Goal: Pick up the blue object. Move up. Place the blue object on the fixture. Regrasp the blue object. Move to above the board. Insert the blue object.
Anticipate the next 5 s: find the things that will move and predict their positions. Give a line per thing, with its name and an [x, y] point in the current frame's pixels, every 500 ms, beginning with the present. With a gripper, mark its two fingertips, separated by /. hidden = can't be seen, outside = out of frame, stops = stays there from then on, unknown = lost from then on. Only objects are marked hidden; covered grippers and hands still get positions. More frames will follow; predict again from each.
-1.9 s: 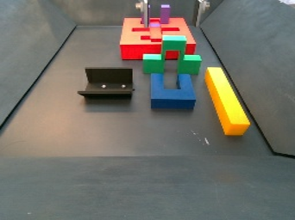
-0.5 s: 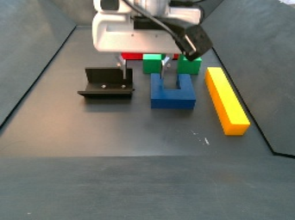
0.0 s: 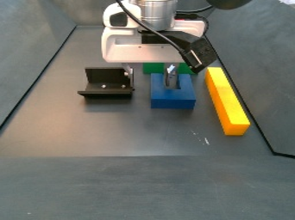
blue U-shaped block: [172, 91] [172, 91] [172, 91] [173, 91] [173, 91] [174, 91] [177, 90] [176, 90] [175, 92] [176, 85] [175, 76]
gripper: [131, 83]/[164, 83] [135, 81]/[167, 81] [141, 78]/[172, 78] [143, 82]/[173, 83] [144, 82]/[174, 83] [144, 82]/[174, 83] [151, 81]/[165, 81] [151, 81]/[164, 81] [149, 82]/[163, 83] [149, 73]/[164, 74] [150, 68]/[165, 69]

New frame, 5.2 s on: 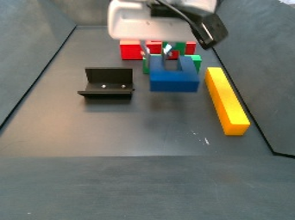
blue U-shaped block: [174, 74] [149, 45] [136, 42] [126, 46] [117, 52] [108, 62] [103, 69] [102, 70] stops
gripper: [146, 64]/[161, 64] [124, 34]/[141, 34] [112, 25]/[129, 27] [104, 28]/[120, 30] [94, 35]/[110, 36] [87, 46]/[102, 48] [82, 56]/[97, 57] [81, 56]/[96, 58] [65, 52]/[99, 56] [62, 47]/[97, 52] [56, 38]/[93, 44]

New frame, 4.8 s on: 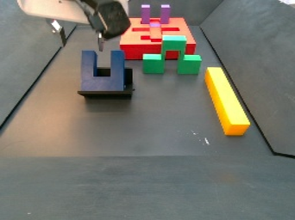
gripper: [63, 43]/[98, 48] [51, 35]/[88, 40] [49, 35]/[86, 38] [56, 38]/[91, 38] [66, 50]/[100, 50] [68, 57]/[103, 57] [70, 61]/[104, 60] [71, 64]/[105, 63] [79, 61]/[94, 61] stops

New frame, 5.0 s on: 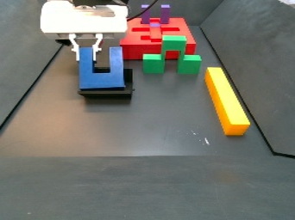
blue U-shaped block: [101, 69] [91, 27] hidden hidden hidden hidden hidden hidden [150, 2] [150, 12] [153, 20]
gripper: [79, 62]/[94, 61] [67, 26]/[85, 26] outside outside outside outside outside outside outside [130, 4]/[143, 6] [132, 10]/[145, 11]

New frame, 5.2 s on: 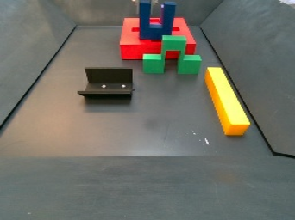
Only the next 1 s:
gripper: [136, 11]/[149, 12] [139, 12]/[151, 13] [140, 17]/[152, 17]

